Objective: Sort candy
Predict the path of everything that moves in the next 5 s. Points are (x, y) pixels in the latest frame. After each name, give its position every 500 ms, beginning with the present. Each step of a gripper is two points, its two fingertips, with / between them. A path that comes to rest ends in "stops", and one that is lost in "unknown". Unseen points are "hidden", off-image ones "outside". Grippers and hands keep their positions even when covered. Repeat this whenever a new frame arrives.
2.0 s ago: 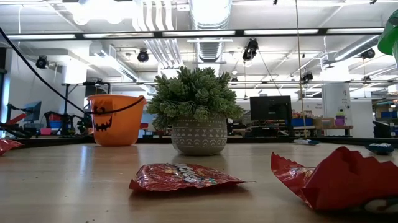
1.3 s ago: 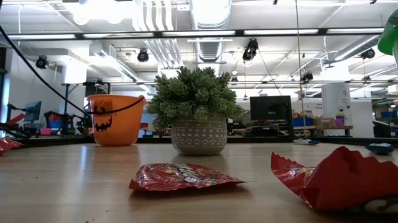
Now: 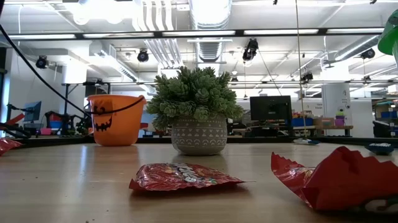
robot's left gripper: outside outside outside outside outside (99, 8)/(98, 4) (98, 9)/(96, 4) (94, 9)/(92, 4) (96, 8)/(94, 3) (91, 11)/(89, 7) (90, 8)/(85, 4)
robot's right gripper: outside outside outside outside outside outside outside outside outside (253, 4)/(282, 36) outside/(224, 26)

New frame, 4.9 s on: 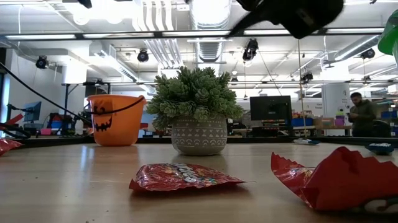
red Skittles candy packet: (185, 177) (185, 177) (185, 177) (185, 177) (185, 177) (185, 177) (185, 177) (187, 176) (179, 172) (177, 173) (166, 171)
robot's right gripper: outside/(229, 31) (177, 16)/(212, 51) (166, 44)/(205, 81) (173, 46)/(208, 73) (152, 64)/(198, 88) (172, 102)/(228, 118) (164, 126)/(223, 140) (172, 170)/(233, 176) (191, 177)/(216, 179) (211, 178)/(211, 178) (206, 160)/(213, 161)

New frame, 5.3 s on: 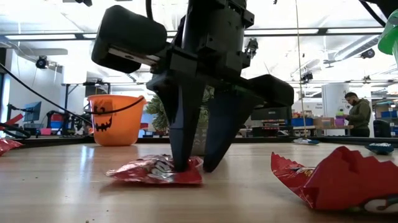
red Skittles candy packet: (158, 170) (157, 170) (157, 170) (157, 170) (159, 169) (162, 166) (165, 164) (172, 163) (179, 163) (187, 163) (194, 142)
robot's left gripper: (90, 6)/(82, 3) (90, 6)/(82, 3) (87, 2)/outside outside stops
robot's right gripper: (193, 157)/(216, 160) (180, 138)/(217, 146) (141, 120)/(180, 133) (131, 108)/(179, 124) (139, 125)/(191, 141) (154, 164)/(208, 177) (186, 209)/(220, 215) (186, 203)/(217, 208) (191, 172)/(219, 175) (205, 173)/(206, 173) (196, 158)/(197, 158)

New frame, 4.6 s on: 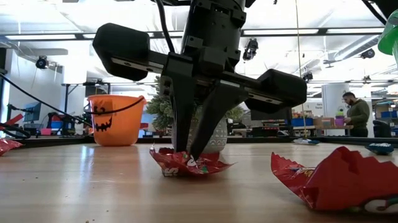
red Skittles candy packet: (188, 163) (195, 136) (195, 99) (190, 54) (177, 41) (161, 46) (149, 38) (142, 34) (136, 33) stops
robot's right gripper: (204, 173)/(205, 173) (199, 149)/(200, 149) (193, 93)/(194, 93) (195, 50)/(196, 50) (181, 43)/(181, 43) (161, 48)/(161, 49) (148, 37)/(149, 37) (140, 31)/(140, 31) (137, 32)/(137, 32) stops

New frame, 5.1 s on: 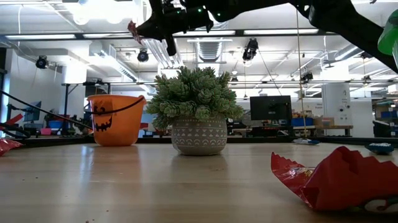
robot's left gripper: outside outside outside outside outside outside outside (100, 12)/(106, 9) (114, 13)/(120, 7) (118, 12)/(126, 7) (128, 25)/(134, 19)

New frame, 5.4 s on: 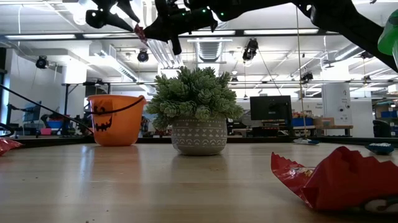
red Skittles candy packet: (141, 34) (141, 36) (141, 39) (140, 40) (140, 42) (140, 43) (125, 49) (119, 59) hidden hidden hidden
robot's left gripper: (133, 29)/(139, 22) (142, 35)/(147, 30) (142, 34)/(143, 33) (136, 31)/(140, 26) (137, 38)/(141, 33) (138, 37)/(139, 37) (123, 45)/(123, 45) (115, 50)/(115, 50) (117, 58)/(117, 58) (111, 43)/(111, 41) (100, 27)/(100, 23)
robot's right gripper: (143, 34)/(143, 34) (144, 38)/(144, 39) (143, 38)/(144, 38) (143, 37)/(143, 38) (143, 35)/(143, 35) (142, 33)/(142, 33) (141, 29)/(142, 32) (161, 23)/(163, 28) (187, 37)/(191, 41) (226, 52)/(229, 57) (226, 42)/(230, 48)

